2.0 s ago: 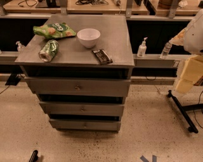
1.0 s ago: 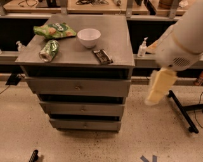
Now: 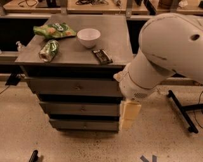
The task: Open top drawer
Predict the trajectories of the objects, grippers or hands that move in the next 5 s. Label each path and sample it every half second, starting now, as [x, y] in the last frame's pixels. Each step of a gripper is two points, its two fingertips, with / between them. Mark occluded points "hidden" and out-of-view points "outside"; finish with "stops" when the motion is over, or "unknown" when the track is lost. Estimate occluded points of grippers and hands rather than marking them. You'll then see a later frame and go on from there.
robot gripper with yellow fingers: [114, 76]/[124, 129] [111, 77]/[122, 127] [113, 78]/[122, 127] [112, 80]/[119, 127] [110, 83]/[114, 128] [110, 76]/[111, 120] [105, 72]/[107, 115] [95, 71]/[96, 110] [88, 72]/[91, 110] [85, 72]/[88, 109] [86, 72]/[88, 105]

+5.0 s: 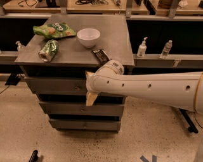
grey top drawer: [78, 84] [78, 84] [77, 84] [76, 89] [74, 93] stops
robot gripper with yellow fingers: [86, 72]/[88, 105] [89, 74]/[90, 100] [89, 78]/[90, 94] [87, 88]/[89, 97] [87, 98]/[88, 107] [87, 90]/[92, 115] [89, 94]/[102, 140] [94, 101]/[110, 149] [94, 97]/[108, 141] [94, 94]/[105, 134] [93, 97]/[102, 129]

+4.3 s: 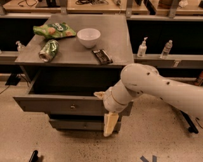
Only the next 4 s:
grey top drawer: [74, 92] [74, 92] [74, 93] [73, 94] [72, 96] [71, 99] [71, 101] stops
robot gripper with yellow fingers: [94, 94]/[106, 136] [93, 96]/[103, 131] [93, 98]/[101, 126] [92, 101]/[98, 123] [91, 103]/[99, 132] [90, 110]/[99, 142] [93, 108]/[103, 145] [99, 102]/[109, 145] [102, 95]/[110, 140]

